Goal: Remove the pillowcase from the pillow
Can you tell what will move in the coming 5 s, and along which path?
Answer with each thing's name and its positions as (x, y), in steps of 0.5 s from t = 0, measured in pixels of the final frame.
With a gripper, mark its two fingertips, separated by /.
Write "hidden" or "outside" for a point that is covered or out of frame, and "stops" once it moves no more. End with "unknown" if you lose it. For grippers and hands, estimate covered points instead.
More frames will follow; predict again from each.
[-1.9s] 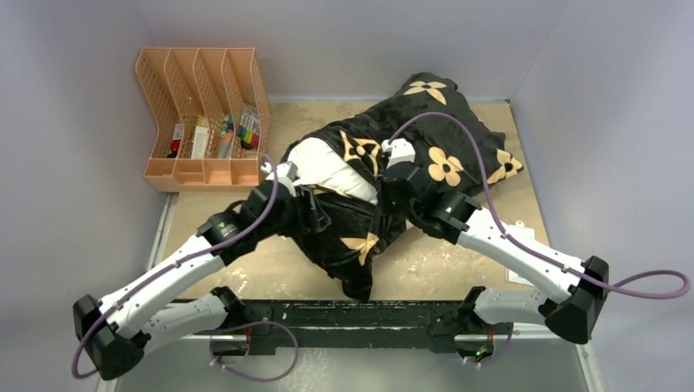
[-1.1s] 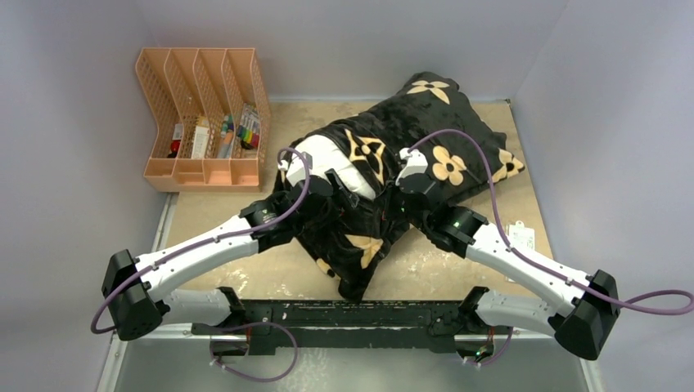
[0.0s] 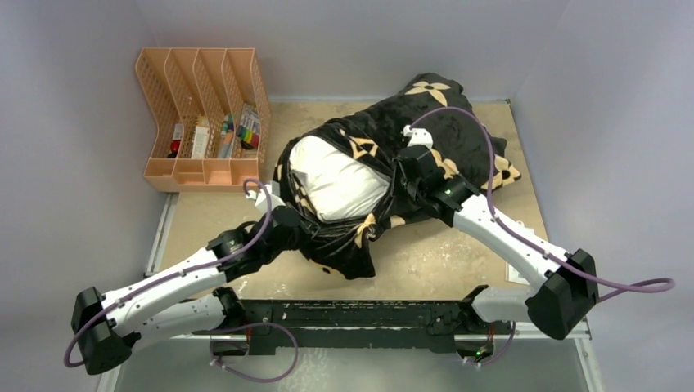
robot's left gripper: (315, 228)/(316, 227) (319, 228)/(320, 228) (325, 218)/(344, 211) (314, 232)/(315, 231) (319, 243)/(320, 243) (318, 239)/(318, 239) (318, 238)/(319, 238) stops
robot's right gripper: (395, 181)/(395, 181) (388, 194)/(388, 194) (386, 194)/(386, 194) (398, 182)/(398, 182) (388, 202)/(388, 202) (362, 198)/(369, 196) (318, 227)/(333, 222) (318, 228)/(347, 230) (334, 217)/(334, 217) (338, 198)/(338, 198) (338, 194)/(338, 194)

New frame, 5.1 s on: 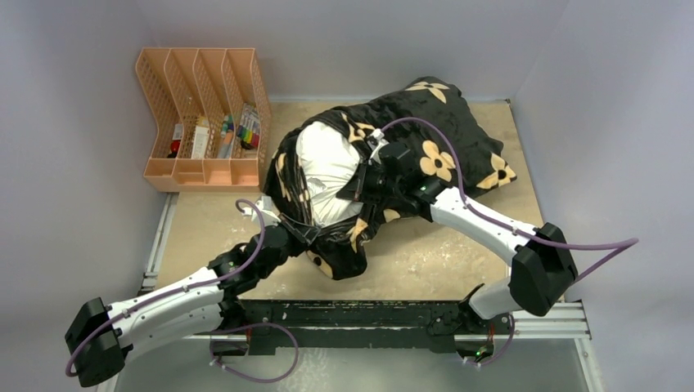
black flower-patterned pillowcase: (391, 168) (391, 167) (394, 168) (396, 170) (396, 170) (393, 168) (393, 165) (393, 165) (397, 167) (410, 171) (414, 170)
white pillow: (398, 155) (399, 153) (401, 154) (400, 157) (400, 157) (401, 154) (403, 150) (404, 149) (408, 154) (417, 156) (418, 156)
robot's left gripper: (318, 233)/(318, 233) (320, 229)/(320, 228) (325, 228)/(326, 227) (323, 239)/(324, 238) (320, 243)/(321, 242) (315, 234)/(316, 233) (320, 228)/(321, 227) (323, 227)/(323, 226) (329, 234)/(329, 233) (327, 236)/(343, 230) (293, 188)/(317, 180)
robot's right gripper: (339, 193)/(339, 193) (339, 183)/(339, 183) (353, 186)/(353, 186) (331, 212)/(357, 210) (326, 220)/(354, 226) (334, 194)/(334, 194) (347, 179)/(347, 179) (351, 174)/(351, 174) (356, 193)/(356, 193) (376, 218)/(376, 218) (371, 223)/(371, 223)

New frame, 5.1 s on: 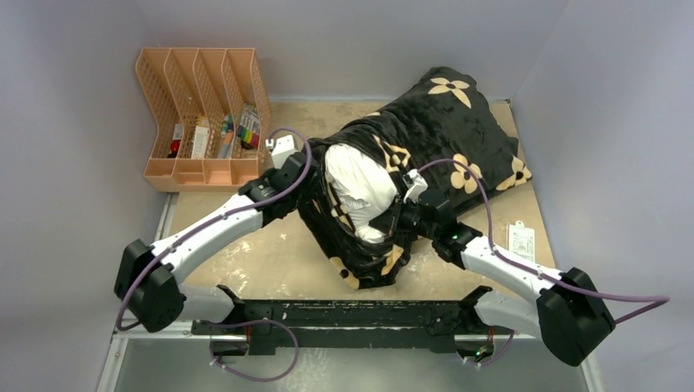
robot's left gripper: (295, 191)/(317, 185) (313, 182)/(314, 181) (312, 194)/(313, 194) (309, 198)/(310, 198) (304, 200)/(305, 200) (308, 184)/(332, 179) (315, 186)/(316, 186) (309, 192)/(310, 192) (294, 188)/(313, 182) (314, 198)/(321, 196) (295, 199)/(314, 192)
robot's right gripper: (372, 223)/(372, 223) (377, 218)/(377, 218) (357, 184)/(372, 180) (318, 171)/(340, 163) (339, 177)/(348, 175) (346, 176)/(346, 176) (355, 172)/(355, 172) (363, 164)/(363, 164) (360, 163)/(360, 163) (355, 157)/(355, 157) (349, 150)/(349, 150)

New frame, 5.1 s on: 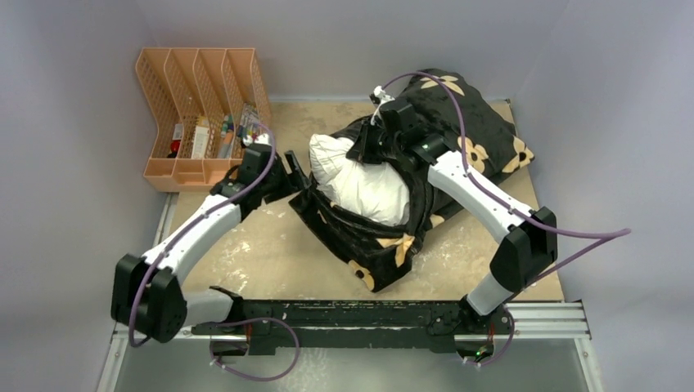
robot's left gripper: (287, 190)/(309, 182) (289, 179)/(313, 171) (318, 170)/(330, 165) (325, 165)/(326, 164) (321, 146)/(323, 145) (312, 143)/(326, 131) (326, 173)/(343, 168) (340, 186)/(351, 186) (348, 164)/(349, 164) (339, 140)/(340, 140) (337, 178)/(351, 175)
robot's right gripper: (349, 154)/(349, 154) (341, 160)/(343, 160) (345, 172)/(359, 171) (353, 230)/(371, 223) (346, 240)/(347, 239) (341, 242)/(341, 242) (339, 240)/(339, 240) (340, 236)/(340, 236) (338, 245)/(338, 245) (331, 236)/(331, 236) (333, 242)/(333, 242)

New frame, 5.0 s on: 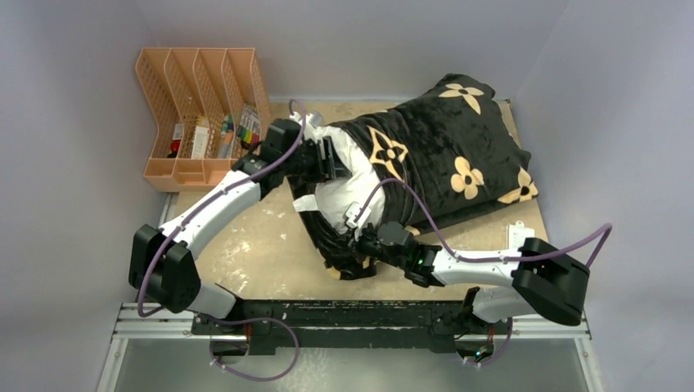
robot's left gripper: (337, 177)/(351, 175) (322, 196)/(345, 194) (343, 206)/(344, 206) (336, 172)/(337, 172) (333, 126)/(334, 126) (299, 170)/(321, 166) (313, 203)/(333, 200) (338, 207)/(339, 207) (338, 183)/(339, 183) (326, 178)/(334, 176) (308, 203)/(330, 199)
robot's right gripper: (333, 242)/(333, 242) (335, 237)/(335, 237) (332, 238)/(332, 238) (333, 233)/(333, 233) (334, 262)/(334, 262) (334, 254)/(334, 254) (331, 251)/(331, 251) (331, 252)/(331, 252) (327, 250)/(327, 250) (330, 248)/(330, 248) (329, 245)/(329, 245)

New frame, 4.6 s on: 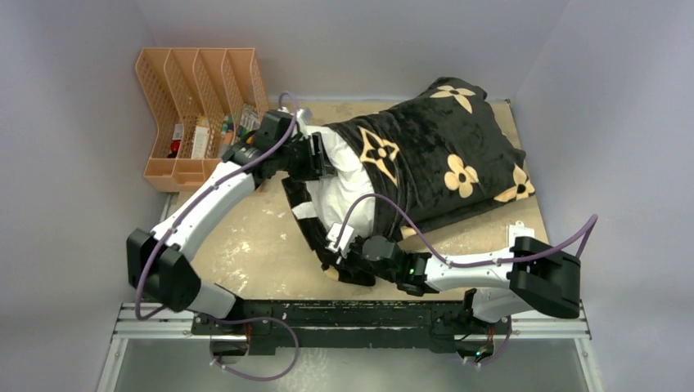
white pillow: (415, 159) (414, 160) (413, 160) (413, 160) (415, 159) (416, 157) (413, 157) (410, 157) (406, 159) (406, 159) (399, 164)
robot's left gripper: (321, 176)/(336, 172) (308, 205)/(330, 203) (324, 209)/(349, 207) (330, 210)/(344, 209) (341, 200)/(343, 199) (333, 180)/(335, 179) (329, 162)/(330, 161) (322, 168)/(324, 168) (316, 176)/(317, 175) (314, 177)/(316, 176) (273, 157)/(274, 156)
robot's right gripper: (331, 250)/(331, 250) (330, 244)/(330, 244) (329, 245)/(329, 245) (329, 246)/(329, 246) (326, 255)/(326, 255) (325, 246)/(325, 246) (330, 246)/(330, 246) (324, 249)/(333, 237) (345, 226)/(368, 215) (358, 225)/(367, 225) (382, 226)/(383, 226)

